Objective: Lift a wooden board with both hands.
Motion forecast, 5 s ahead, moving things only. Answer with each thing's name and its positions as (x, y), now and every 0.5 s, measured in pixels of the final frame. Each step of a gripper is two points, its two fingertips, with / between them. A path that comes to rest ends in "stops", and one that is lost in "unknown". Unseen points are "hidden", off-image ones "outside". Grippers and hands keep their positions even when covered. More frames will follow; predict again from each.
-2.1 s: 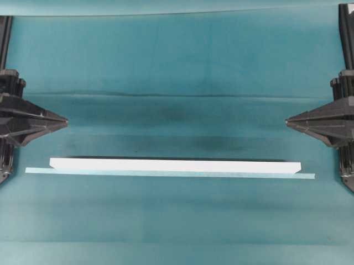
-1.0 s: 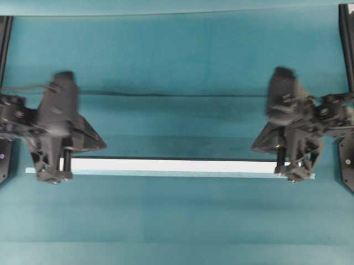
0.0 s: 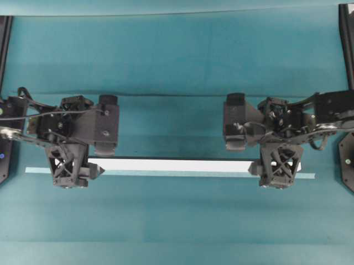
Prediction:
long white wooden board: (175, 166) (175, 166) (175, 166) (175, 166) (175, 166) (176, 166) (176, 162) (175, 151) (177, 142) (179, 134) (180, 121)
left gripper: (105, 140)/(105, 171) (108, 140)/(106, 175) (110, 144)/(109, 178) (111, 149)/(110, 177) (109, 155)/(108, 172) (108, 158)/(108, 169) (106, 155)/(106, 167) (101, 144)/(100, 157) (96, 134)/(95, 148) (91, 126)/(90, 141) (87, 113)/(86, 129)
right gripper: (248, 140)/(248, 170) (243, 141)/(243, 176) (241, 144)/(241, 178) (240, 149)/(240, 178) (240, 157)/(240, 174) (240, 161)/(240, 172) (242, 157)/(242, 168) (246, 146)/(246, 159) (252, 137)/(252, 151) (258, 128)/(258, 143) (270, 114)/(270, 132)

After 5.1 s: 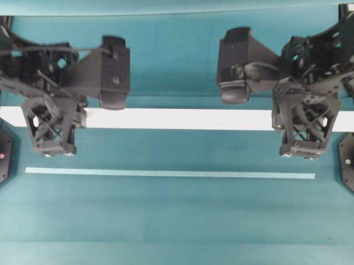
long white wooden board: (180, 119) (179, 109) (179, 107) (180, 106) (182, 113) (184, 126) (183, 138) (180, 147) (178, 154) (176, 160) (175, 164)
left gripper: (87, 110)/(86, 127) (81, 95)/(80, 114) (82, 95)/(81, 114) (84, 96)/(83, 115) (91, 105)/(90, 123) (101, 119)/(101, 135) (110, 133)/(110, 148) (117, 142)/(116, 155) (118, 148)/(117, 161) (117, 154)/(117, 166) (117, 158)/(117, 170)
right gripper: (273, 112)/(272, 129) (276, 106)/(275, 125) (276, 101)/(275, 121) (276, 97)/(275, 117) (270, 104)/(270, 122) (260, 118)/(260, 134) (251, 131)/(251, 146) (242, 142)/(242, 155) (238, 149)/(238, 161) (234, 155)/(234, 167) (232, 159)/(232, 170)

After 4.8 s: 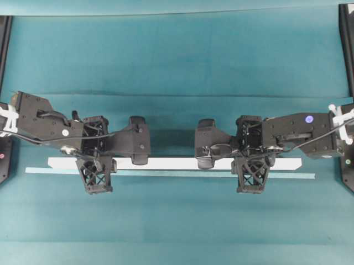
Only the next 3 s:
left gripper: (117, 158)/(117, 169) (117, 158)/(117, 170) (117, 159)/(117, 171) (115, 151)/(114, 175) (114, 143)/(113, 176) (117, 134)/(115, 167) (103, 118)/(99, 156)
right gripper: (232, 158)/(232, 170) (232, 159)/(232, 171) (232, 160)/(232, 171) (232, 152)/(231, 176) (230, 144)/(228, 177) (223, 131)/(220, 162) (240, 116)/(240, 151)

